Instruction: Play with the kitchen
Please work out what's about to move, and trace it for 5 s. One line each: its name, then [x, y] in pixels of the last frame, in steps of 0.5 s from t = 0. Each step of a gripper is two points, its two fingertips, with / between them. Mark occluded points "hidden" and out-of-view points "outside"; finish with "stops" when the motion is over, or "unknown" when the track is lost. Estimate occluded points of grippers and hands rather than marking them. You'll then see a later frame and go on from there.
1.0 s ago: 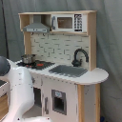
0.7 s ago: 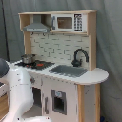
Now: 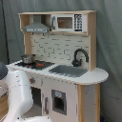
white toy oven door: [2, 102] [2, 102] [2, 102] [2, 103] [2, 104] [4, 105] [6, 106] [9, 106] [12, 107] [16, 107] [21, 106]
gripper: outside outside outside outside outside outside [1, 100]/[4, 111] [7, 98]/[9, 110] [12, 96]/[13, 107] [19, 94]/[20, 105] [25, 91]/[26, 102]

